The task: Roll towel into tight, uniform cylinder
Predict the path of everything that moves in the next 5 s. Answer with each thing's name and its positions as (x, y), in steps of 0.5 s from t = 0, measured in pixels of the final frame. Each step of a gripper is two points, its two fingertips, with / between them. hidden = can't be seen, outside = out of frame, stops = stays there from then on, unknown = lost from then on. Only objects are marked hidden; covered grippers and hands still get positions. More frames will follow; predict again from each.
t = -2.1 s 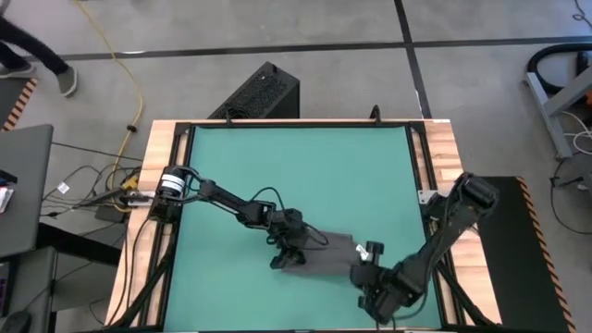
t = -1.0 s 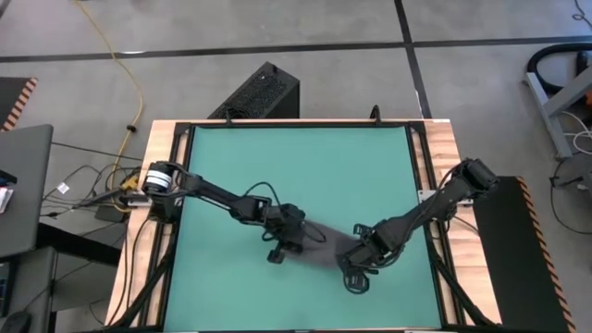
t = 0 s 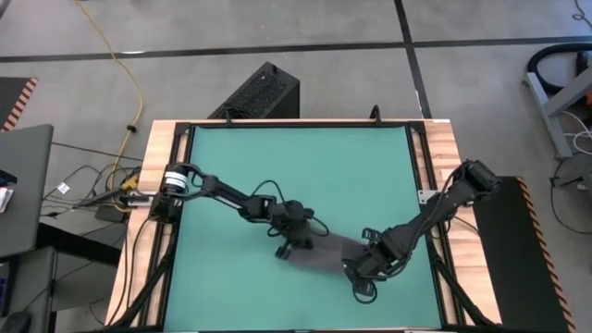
gray towel: (326, 252) (320, 258) (321, 258) (322, 257) (322, 255) (321, 254) (319, 251) (319, 250) (319, 249) (318, 248) (315, 246)
robot's left gripper: (308, 248)/(308, 248) (298, 268)/(298, 268) (299, 270)/(299, 270) (290, 256)/(290, 256) (307, 267)/(307, 267) (310, 258)/(310, 258) (306, 253)/(306, 253) (305, 253)/(305, 253) (306, 254)/(306, 254) (304, 253)/(304, 253) (295, 246)/(295, 246)
robot's right gripper: (356, 268)/(356, 267) (351, 251)/(352, 250) (353, 246)/(353, 245) (352, 244)/(352, 244) (350, 243)/(351, 242) (349, 244)/(350, 243) (354, 240)/(357, 235) (349, 232)/(350, 227) (336, 238)/(337, 238) (338, 240)/(338, 240) (329, 237)/(329, 237)

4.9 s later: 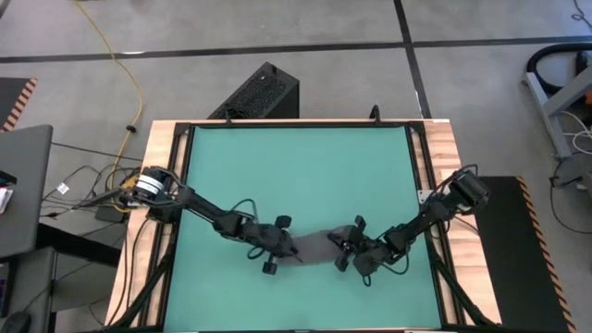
gray towel: (315, 247) (311, 242) (307, 236) (302, 231) stops
robot's left gripper: (295, 253)/(295, 253) (283, 222)/(283, 222) (282, 222)/(282, 222) (244, 210)/(244, 210) (204, 177)/(204, 177) (222, 207)/(222, 207) (228, 212)/(228, 212) (229, 217)/(229, 217) (232, 204)/(232, 204) (228, 202)/(228, 202) (229, 207)/(229, 207)
robot's right gripper: (331, 238)/(331, 238) (321, 226)/(322, 226) (315, 220)/(316, 218) (340, 205)/(340, 202) (371, 195)/(371, 193) (369, 209)/(369, 206) (364, 211)/(364, 208) (362, 188)/(363, 186) (355, 180)/(356, 178) (385, 154)/(386, 152) (384, 185)/(384, 182)

